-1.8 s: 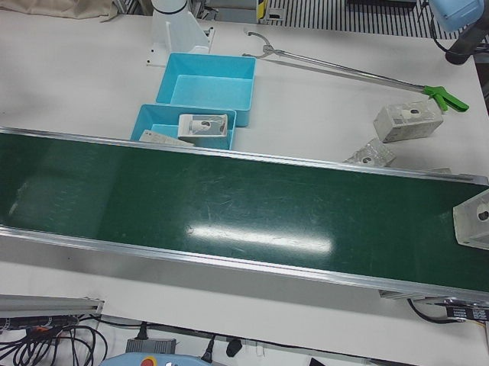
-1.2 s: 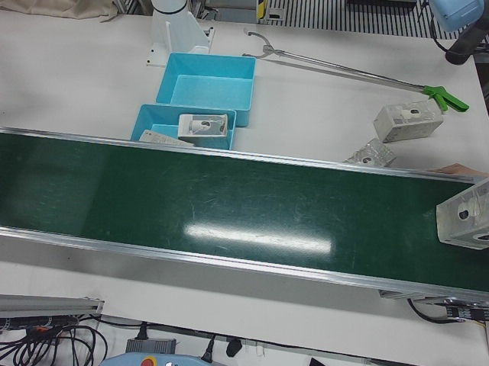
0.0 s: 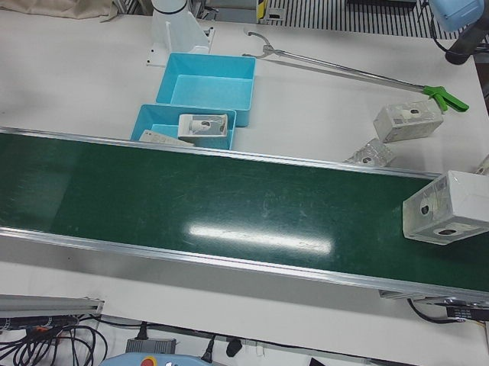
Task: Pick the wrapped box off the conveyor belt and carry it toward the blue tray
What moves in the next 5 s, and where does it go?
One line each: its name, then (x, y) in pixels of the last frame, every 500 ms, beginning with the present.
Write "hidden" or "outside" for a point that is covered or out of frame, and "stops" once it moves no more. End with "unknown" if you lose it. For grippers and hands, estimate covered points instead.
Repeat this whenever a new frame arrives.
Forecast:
large white wrapped box: (454, 208) (437, 206) (421, 204) (404, 202) (388, 201) (372, 199) (356, 197) (340, 195) (324, 193) (309, 192) (293, 190)

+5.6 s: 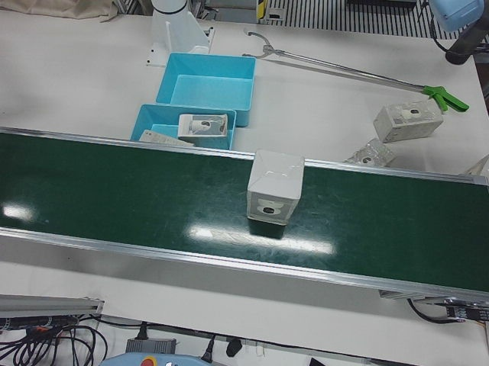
large white wrapped box: (275, 188) (258, 185) (241, 184) (225, 182) (209, 180) (194, 178) (180, 176) (165, 175) (150, 173) (136, 172) (122, 170)

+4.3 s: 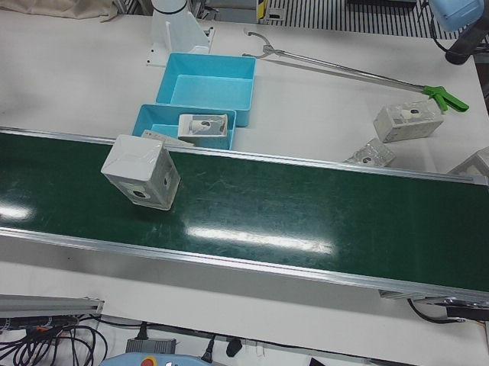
large white wrapped box: (141, 172) (127, 171) (114, 169) (100, 168) (86, 166) (72, 164) (58, 163) (45, 162) (32, 160) (20, 159) (11, 159)

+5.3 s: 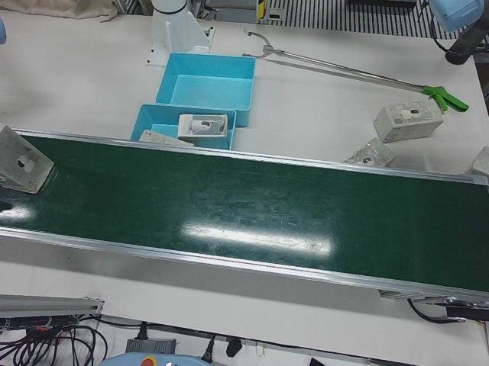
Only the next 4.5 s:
large white wrapped box: (8, 159) (5, 159) (3, 160) (2, 161) (1, 156) (3, 129) (5, 102) (41, 94) (99, 100) (157, 106)

